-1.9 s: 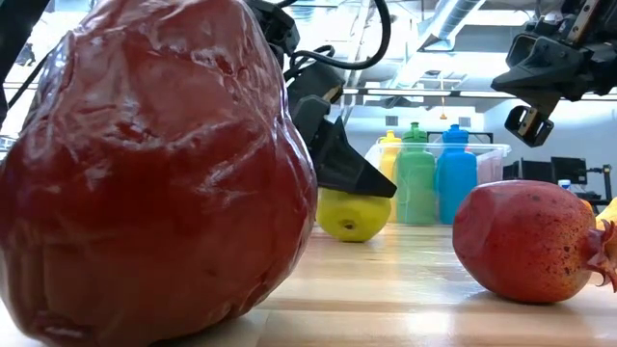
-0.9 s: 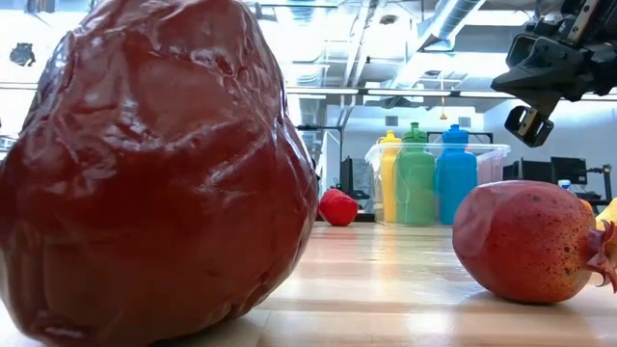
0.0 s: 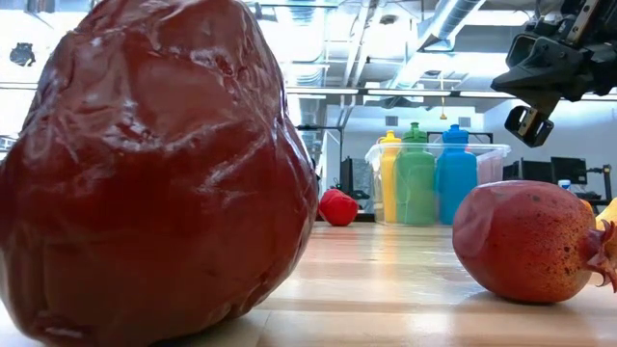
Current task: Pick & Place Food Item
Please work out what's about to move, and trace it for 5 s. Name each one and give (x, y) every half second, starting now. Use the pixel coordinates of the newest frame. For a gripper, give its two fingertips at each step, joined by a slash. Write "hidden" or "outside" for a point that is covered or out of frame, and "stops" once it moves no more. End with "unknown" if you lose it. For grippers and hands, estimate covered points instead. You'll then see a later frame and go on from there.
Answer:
robot's left gripper: outside outside outside outside outside outside outside outside (329, 15)/outside (308, 42)/outside (302, 75)/outside

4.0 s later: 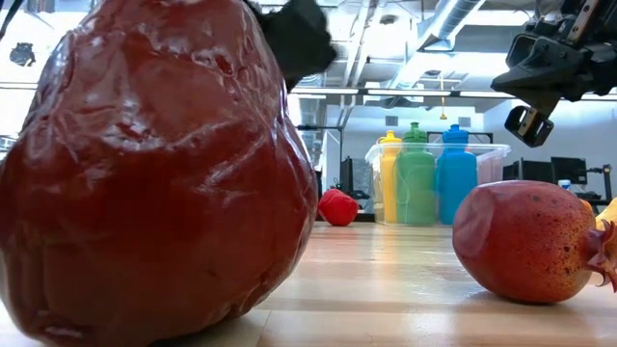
wrinkled dark red pear: (154, 173) (149, 174) (144, 175) (163, 177) (255, 152) (213, 65) (98, 1) hidden hidden hidden hidden
robot's left gripper: (329, 15)/outside (308, 42)/outside (302, 75)/outside (305, 108)/outside (313, 131)/(253, 80) (293, 35)/outside outside outside outside outside outside

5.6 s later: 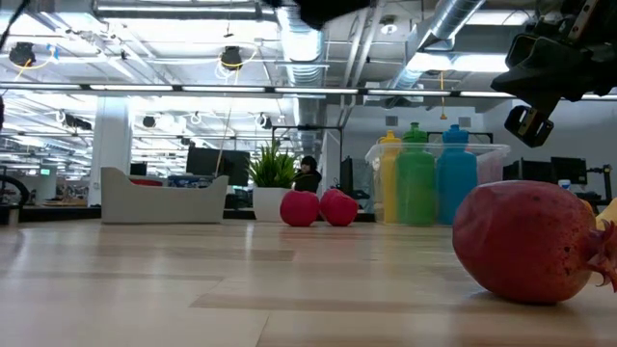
red pomegranate: (530, 242) (530, 242) (530, 242) (458, 121) (386, 0) hidden hidden hidden hidden hidden hidden
robot's left gripper: outside (500, 32)/outside outside (612, 255)/outside outside outside outside outside outside outside (302, 88)/(323, 73)

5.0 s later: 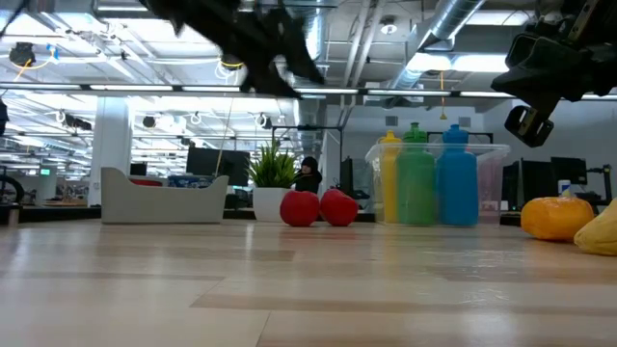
red apple: (300, 208) (300, 208) (300, 190) (301, 171) (191, 40) hidden hidden hidden hidden hidden hidden
robot's left gripper: (302, 88)/(323, 73) (304, 173)/(329, 168) (300, 206)/(324, 208) (309, 191)/(328, 190) (248, 42)/outside outside outside outside outside outside outside

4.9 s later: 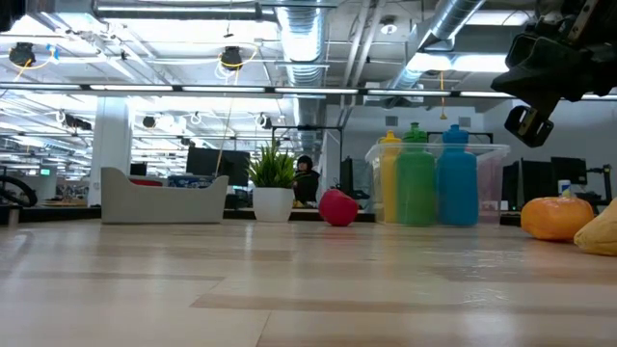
red apple: (338, 207) (338, 207) (338, 207) (338, 207) (338, 207) (338, 207) (338, 208) (336, 209) (336, 208) (344, 208) (354, 208)
robot's left gripper: outside (241, 26)/outside (328, 108)/(349, 96) (338, 162)/(363, 161) (338, 173)/(360, 177) (333, 179)/(353, 182) (331, 185)/(349, 184) (333, 187)/(346, 184) (334, 183)/(346, 178) (331, 186)/(345, 186) (331, 195)/(344, 199)

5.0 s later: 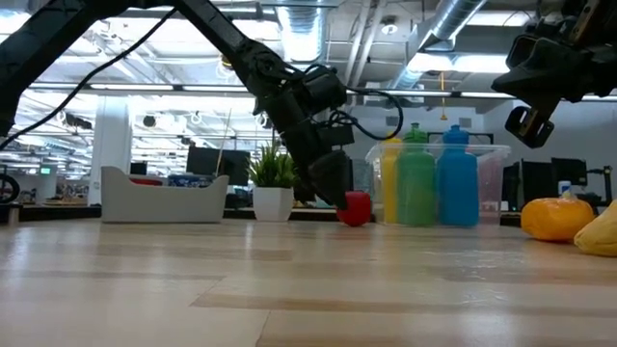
red apple: (354, 208) (352, 208) (349, 207) (350, 207) (353, 207) (355, 208) (363, 191) (255, 112) (67, 0) hidden hidden
robot's left gripper: (331, 195)/(344, 199) (332, 183)/(346, 185) (353, 140)/(368, 138) (352, 170)/(367, 171) (345, 189)/(358, 191) (346, 188)/(357, 190) (358, 185)/(368, 184) (326, 87)/(332, 71) outside outside outside

